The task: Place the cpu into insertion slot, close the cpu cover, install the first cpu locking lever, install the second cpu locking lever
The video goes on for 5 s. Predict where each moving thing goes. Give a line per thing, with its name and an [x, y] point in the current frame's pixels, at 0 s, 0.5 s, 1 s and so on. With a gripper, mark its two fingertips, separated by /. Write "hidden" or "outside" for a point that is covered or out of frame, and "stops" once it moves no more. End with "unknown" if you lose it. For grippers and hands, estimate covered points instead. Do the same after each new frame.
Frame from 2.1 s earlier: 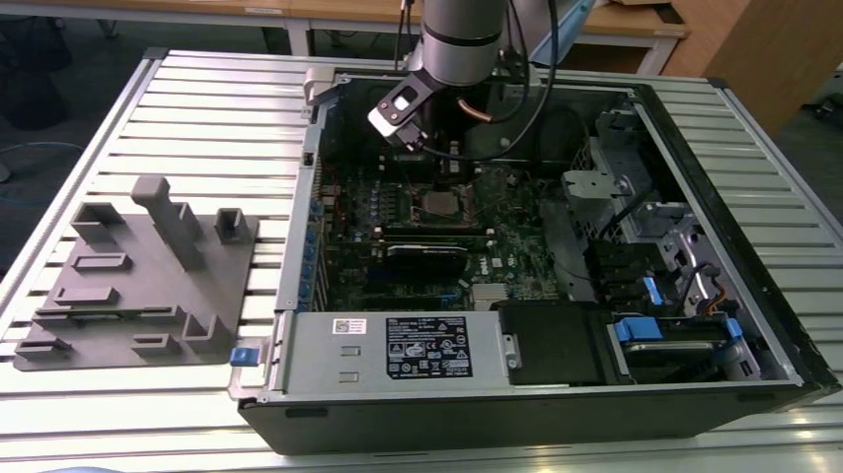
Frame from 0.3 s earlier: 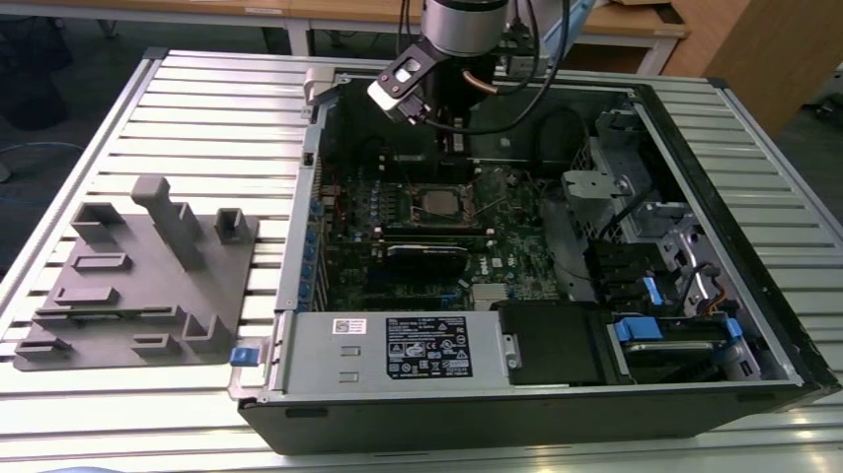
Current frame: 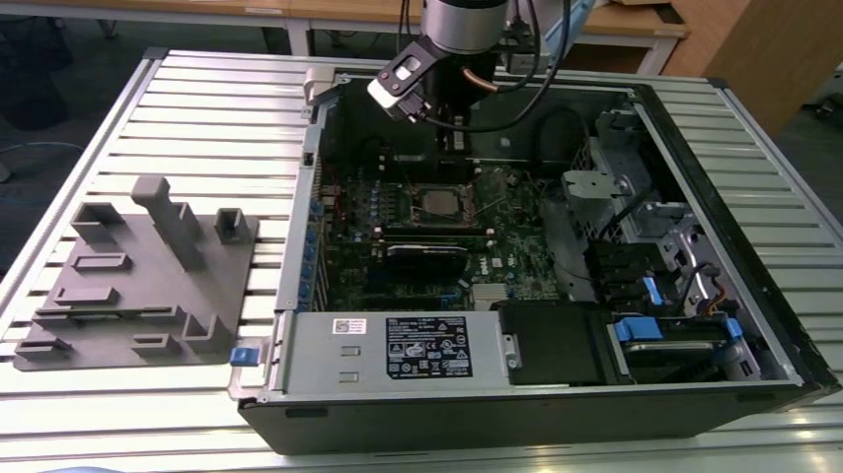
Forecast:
gripper: [445, 179]/[445, 178] [445, 178]/[445, 178] [445, 178]/[445, 178] [447, 179]/[447, 178] [453, 179]/[453, 178] [460, 179]/[460, 179] [466, 179]/[466, 179] [472, 179]/[472, 179] [479, 180]/[479, 179] [487, 180]/[487, 179] [494, 180]/[494, 179]

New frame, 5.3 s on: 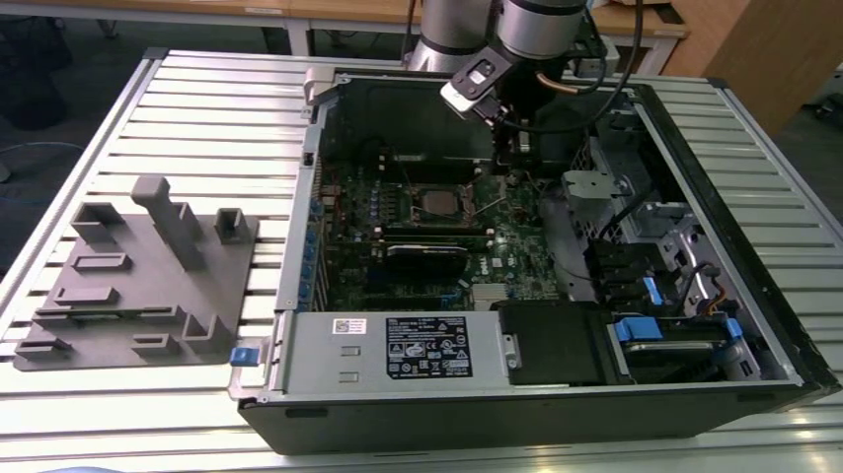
gripper: [499, 180]/[499, 179] [506, 180]/[506, 179] [514, 180]/[514, 180] [519, 180]/[519, 180] [519, 180]/[519, 180] [519, 180]/[519, 180] [518, 185]/[518, 184] stops

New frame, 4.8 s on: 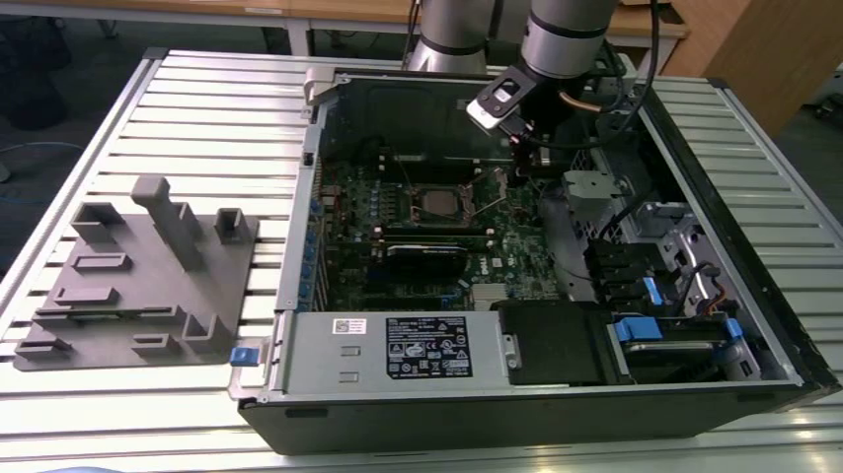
metal CPU socket cover: [489, 191] [487, 189] [483, 186] [473, 184] [457, 190] [441, 201] stops
gripper: [515, 189]/[515, 189] [510, 189]/[510, 189] [500, 189]/[500, 189] [486, 189]/[486, 189] [475, 189]/[475, 188] [470, 189]/[470, 188] [470, 189]/[470, 188] [467, 189]/[467, 189] [465, 189]/[465, 189] [463, 190]/[463, 189] [457, 192]/[456, 191]

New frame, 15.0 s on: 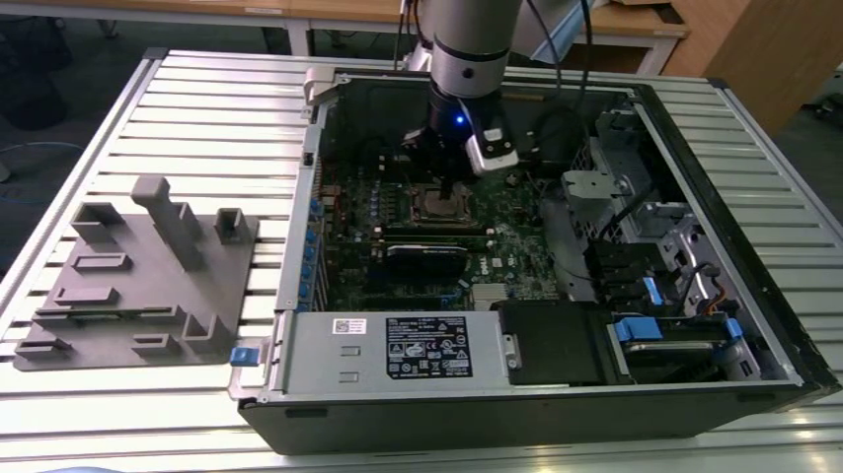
gripper: [446, 199]/[446, 199] [446, 199]/[445, 199] [446, 199]/[445, 199] [444, 199]/[444, 199] [436, 200]/[436, 200] [434, 201]/[433, 201] [424, 203]/[423, 203] stops

